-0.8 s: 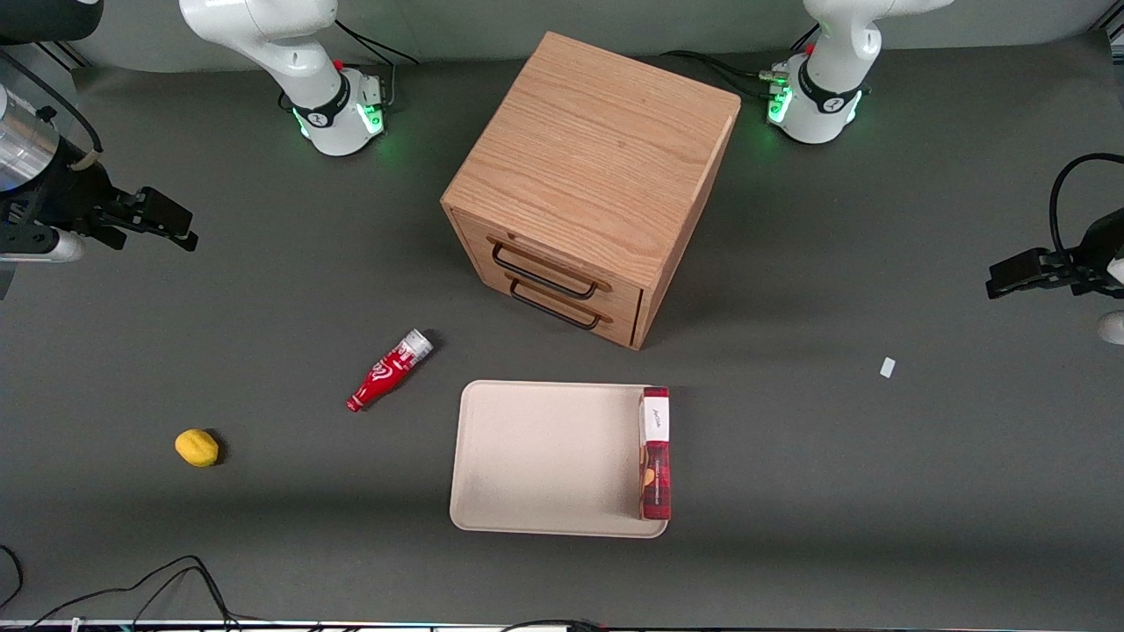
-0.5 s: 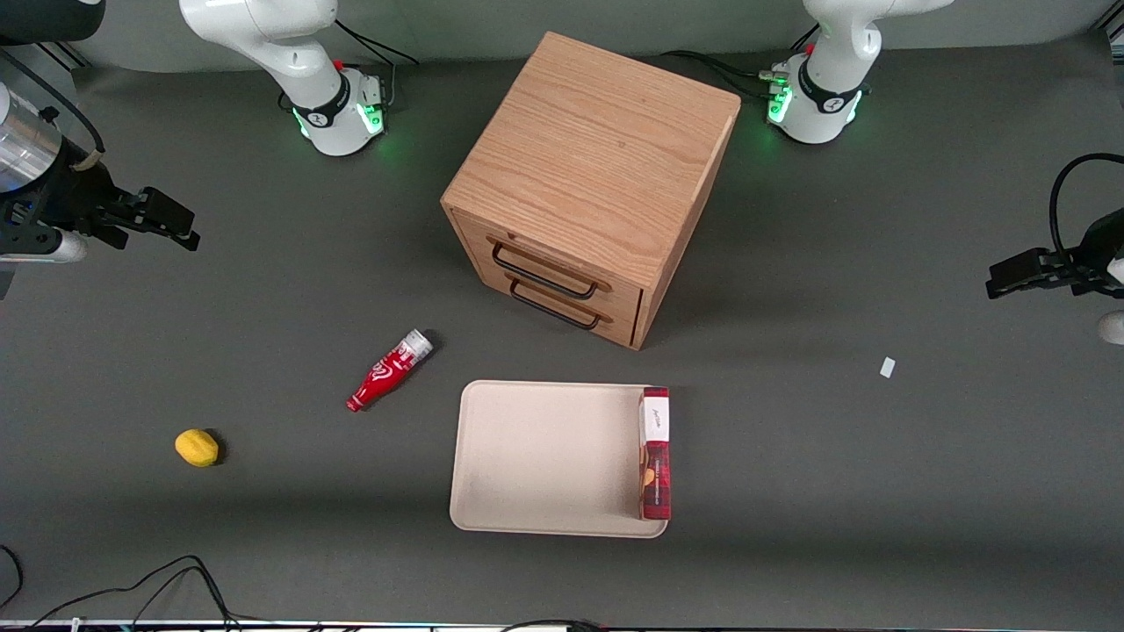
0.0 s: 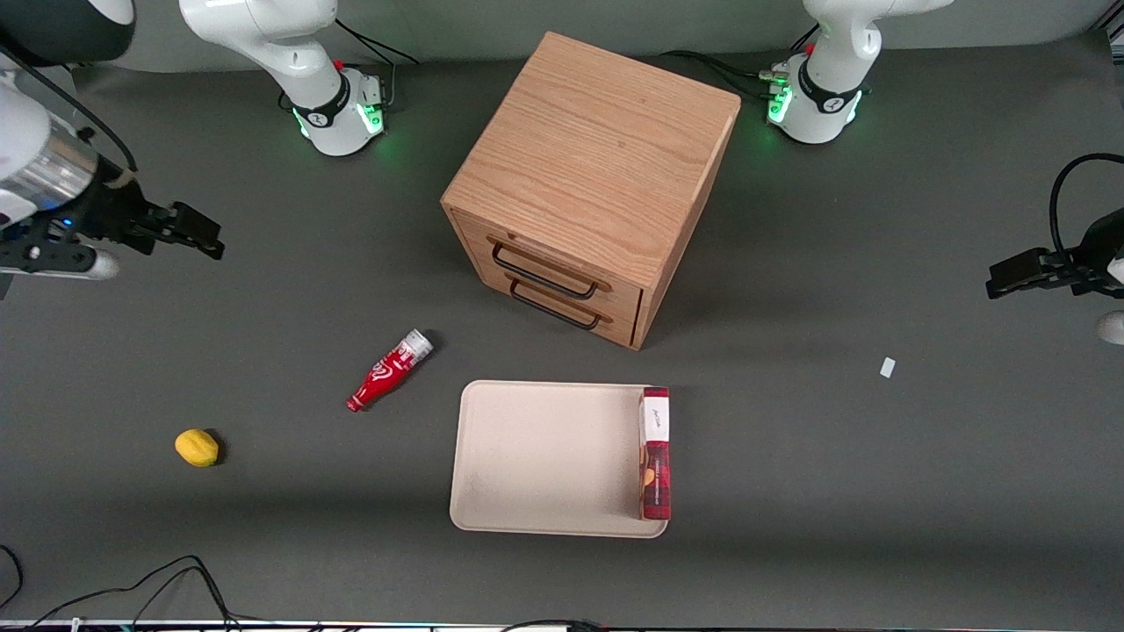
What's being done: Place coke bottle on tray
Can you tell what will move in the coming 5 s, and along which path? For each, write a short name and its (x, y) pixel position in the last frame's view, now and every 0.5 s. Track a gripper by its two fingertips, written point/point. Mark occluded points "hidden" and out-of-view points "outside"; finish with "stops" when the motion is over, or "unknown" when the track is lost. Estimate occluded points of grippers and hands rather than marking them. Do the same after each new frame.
red coke bottle: (390, 370) (390, 370) (390, 370) (390, 370) (390, 370) (389, 372) (387, 374) (392, 386) (408, 417) (424, 448) (452, 474)
gripper: (158, 250)/(222, 255) (272, 290)/(323, 313) (326, 321)/(366, 353) (367, 333)/(398, 368) (385, 338)/(414, 372) (384, 344)/(411, 377) (393, 354)/(409, 373) (383, 364)/(400, 384) (360, 367)/(386, 385) (370, 395)/(407, 394) (441, 456)/(472, 450)

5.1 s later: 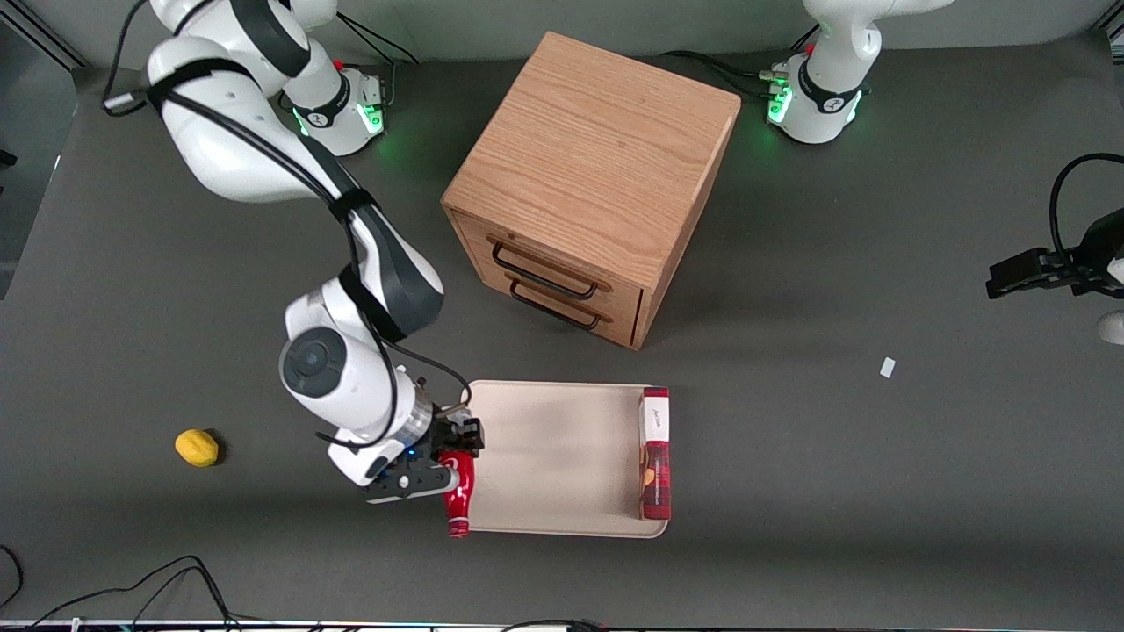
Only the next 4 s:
red coke bottle: (458, 476) (483, 467) (494, 463) stops
gripper: (446, 458)/(477, 453) (474, 453)/(501, 450) (480, 455)/(511, 453) (472, 457)/(515, 454) (451, 472)/(500, 468) (361, 443)/(417, 440) (264, 325)/(321, 327) (174, 231)/(235, 228) (146, 212)/(211, 210)

